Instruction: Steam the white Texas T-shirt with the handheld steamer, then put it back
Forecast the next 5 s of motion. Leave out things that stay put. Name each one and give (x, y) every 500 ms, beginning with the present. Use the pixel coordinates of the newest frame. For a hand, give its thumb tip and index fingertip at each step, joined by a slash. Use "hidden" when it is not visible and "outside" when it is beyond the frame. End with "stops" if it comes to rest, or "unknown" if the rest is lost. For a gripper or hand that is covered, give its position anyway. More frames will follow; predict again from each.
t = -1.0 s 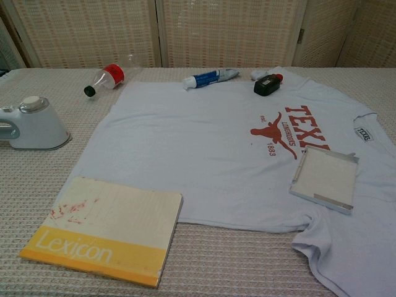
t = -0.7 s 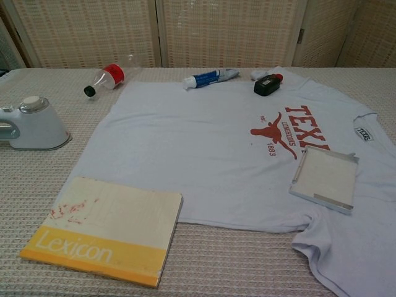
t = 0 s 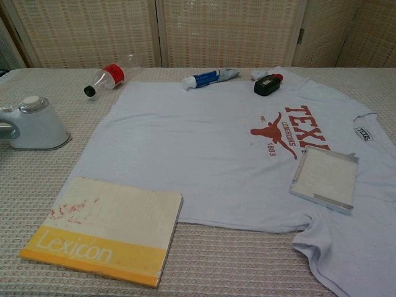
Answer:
white handheld steamer: (30, 125) (30, 125) (30, 125) (30, 125) (31, 121) (43, 99) (84, 88) (129, 99) (167, 118) (158, 121) (138, 111)
left robot hand: outside outside (0, 126)/(12, 90) (7, 127)/(12, 105) (15, 126)/(17, 104) (27, 107)/(29, 81) (69, 94)/(74, 63) (114, 100)/(122, 74) (154, 115)/(163, 91) (146, 119)/(152, 98) (126, 113)/(131, 92)
right robot hand: outside outside outside outside outside (385, 134)/(374, 119) (336, 141)/(293, 139) (297, 154)/(260, 149) (284, 163)/(249, 157) (287, 163)/(251, 156) (289, 163)/(253, 156)

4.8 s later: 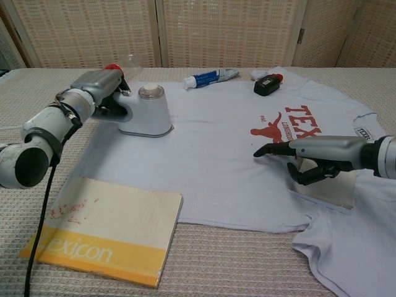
white handheld steamer: (138, 112) (139, 110) (141, 113) (132, 135) (86, 119) (106, 107) (131, 124) (116, 135) (83, 127) (40, 106) (20, 118)
left robot hand: (127, 113)/(131, 93) (126, 111)/(131, 89) (126, 115)/(132, 91) (117, 133)/(125, 111) (74, 121)/(80, 99) (93, 110)/(98, 87) (119, 125)/(125, 102) (102, 137)/(110, 114) (68, 132)/(75, 107) (24, 113)/(28, 86) (2, 124)/(6, 87)
right robot hand: (289, 163)/(253, 155) (289, 164)/(253, 157) (290, 166)/(253, 159) (292, 167)/(255, 160) (292, 168)/(256, 161) (294, 166)/(258, 159) (297, 166)/(261, 158) (299, 167)/(262, 159) (303, 155)/(266, 145) (326, 135)/(291, 104) (370, 126)/(339, 67)

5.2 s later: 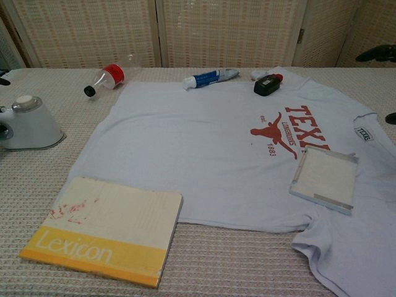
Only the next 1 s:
right robot hand: (385, 119)/(356, 59) (395, 111)/(388, 47) outside

